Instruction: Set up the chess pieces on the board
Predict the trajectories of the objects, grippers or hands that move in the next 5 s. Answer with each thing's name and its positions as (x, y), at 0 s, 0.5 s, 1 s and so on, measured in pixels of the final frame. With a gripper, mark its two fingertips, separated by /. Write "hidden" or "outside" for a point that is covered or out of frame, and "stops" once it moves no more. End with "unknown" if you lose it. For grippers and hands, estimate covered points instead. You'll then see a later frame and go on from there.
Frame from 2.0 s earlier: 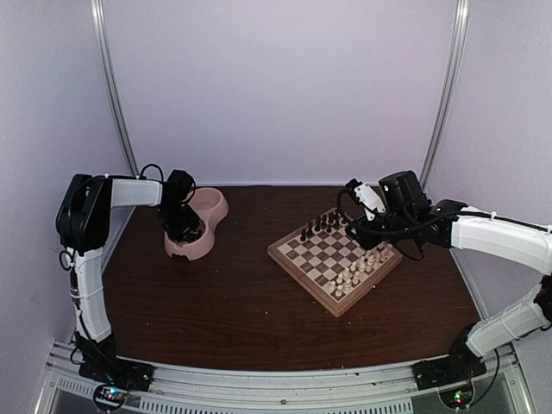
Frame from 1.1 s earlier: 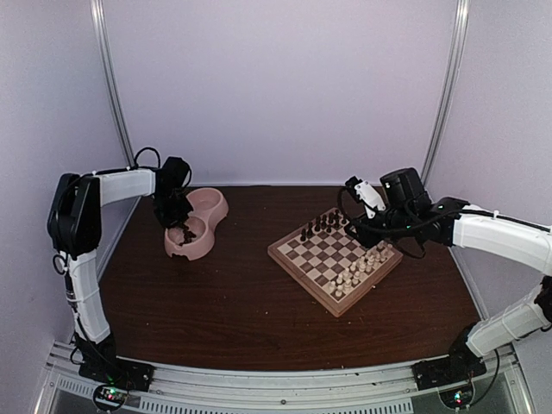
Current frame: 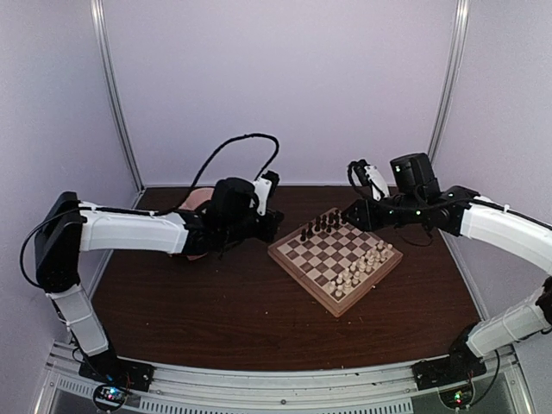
robot's left gripper: (277, 213)/(281, 215) (303, 238)/(308, 241) (305, 241)/(310, 244) (302, 250)/(308, 253) (298, 249)/(311, 258) (293, 247)/(306, 256) (275, 249)/(290, 255) (285, 248)/(298, 254) (296, 252)/(308, 258) (302, 255)/(310, 259) (302, 253)/(306, 255)
robot's right gripper: (342, 216)/(349, 214) (358, 216)/(365, 215) (356, 219)/(363, 218) (350, 226)/(358, 224) (348, 228)/(356, 226) (345, 232)/(353, 230) (338, 238)/(347, 237) (344, 232)/(354, 230) (355, 228)/(366, 226) stops

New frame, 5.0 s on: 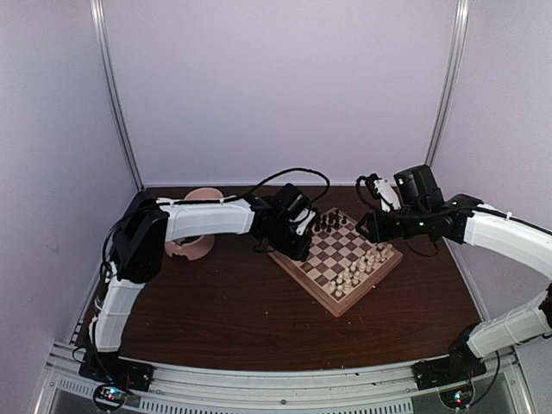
tall dark chess piece: (304, 255) (292, 242) stops
robot's left gripper: (302, 253)/(306, 255) (291, 241)/(295, 243) (293, 233)/(297, 235) (293, 236)/(298, 237) (292, 235)/(299, 239) (289, 236)/(299, 241) (247, 196)/(272, 209) (191, 212)/(206, 215) (185, 228)/(196, 229) (185, 224)/(192, 224) (183, 227)/(190, 228)

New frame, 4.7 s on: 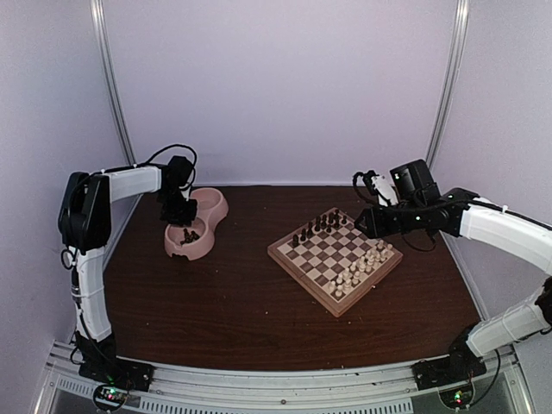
dark pawn: (186, 234) (186, 234) (186, 234) (186, 234) (188, 229) (210, 211) (277, 231) (302, 255) (308, 261) stops
robot's left gripper: (183, 225)/(191, 225) (183, 228)/(190, 229) (182, 229)/(190, 229) (181, 232)/(188, 232) (184, 231)/(187, 231) (207, 202)/(210, 203) (279, 230)/(281, 231) (306, 263)/(309, 264) (309, 258)/(312, 260) (302, 255)/(314, 261) (272, 231)/(285, 237)
robot's right gripper: (355, 225)/(366, 223) (355, 225)/(365, 223) (355, 225)/(365, 223) (355, 225)/(365, 223) (355, 225)/(365, 223) (357, 222)/(368, 219) (361, 224)/(371, 221) (363, 224)/(373, 221) (363, 226)/(373, 223) (360, 230)/(370, 227) (353, 240)/(363, 237)

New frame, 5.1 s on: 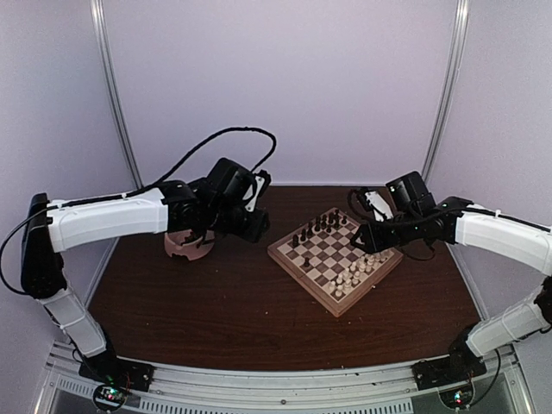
dark pawn: (306, 261) (306, 261) (306, 261) (306, 261) (307, 257) (311, 247) (316, 239) (321, 232) stops
robot's left gripper: (254, 221)/(268, 226) (200, 231)/(215, 235) (185, 230)/(200, 232) (182, 232)/(197, 234) (181, 234)/(196, 236) stops
robot's right gripper: (351, 242)/(361, 239) (333, 249)/(343, 246) (310, 262)/(320, 258) (303, 260)/(312, 256) (304, 260)/(308, 258) (316, 235)/(320, 234) (318, 228)/(322, 227) (320, 229)/(324, 228) (321, 233)/(325, 231) (320, 231)/(327, 228) (319, 228)/(330, 224)

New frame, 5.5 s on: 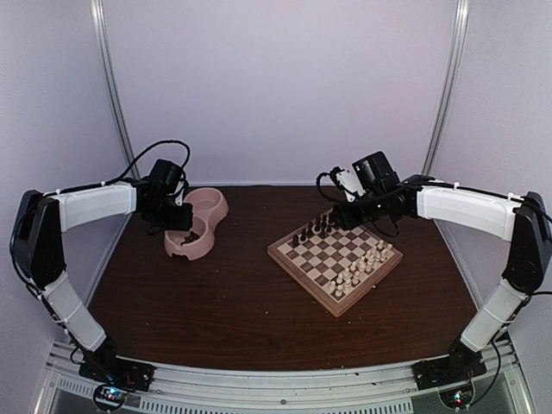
robot's left gripper: (181, 224)/(192, 225) (191, 229)/(202, 228) (183, 230)/(193, 228) (189, 236)/(195, 234) (181, 227)/(190, 225) (180, 232)/(190, 230) (183, 240)/(192, 237) (185, 237)/(193, 235) (188, 232)/(192, 231) (181, 231)/(186, 230) (198, 221)/(202, 221)
robot's right gripper: (332, 218)/(344, 213) (339, 220)/(351, 215) (343, 226)/(354, 221) (342, 226)/(354, 220) (340, 226)/(351, 220) (337, 226)/(348, 221) (337, 226)/(348, 221) (337, 226)/(348, 221) (338, 226)/(349, 221) (336, 227)/(347, 221) (327, 222)/(337, 218)

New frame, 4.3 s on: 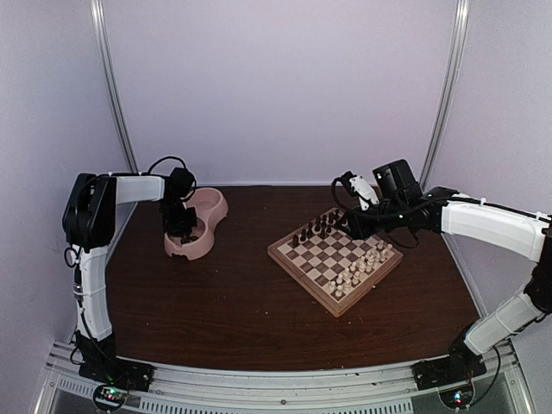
dark pawn: (188, 236) hidden hidden hidden hidden (311, 263) stops
robot's left gripper: (184, 235)/(189, 234) (185, 224)/(189, 224) (236, 221)/(240, 222) (288, 255)/(292, 257) (307, 262)/(310, 265) (310, 263)/(313, 266) (310, 264)/(313, 267) (310, 264)/(314, 267) (309, 263)/(315, 268) (293, 250)/(303, 261) (216, 213)/(231, 217)
robot's right gripper: (337, 226)/(348, 221) (334, 226)/(345, 221) (324, 225)/(335, 221) (333, 235)/(344, 232) (333, 246)/(344, 245) (319, 257)/(328, 258) (314, 254)/(322, 255) (311, 254)/(317, 257) (310, 255)/(316, 257) (317, 249)/(325, 249) (306, 248)/(315, 244)

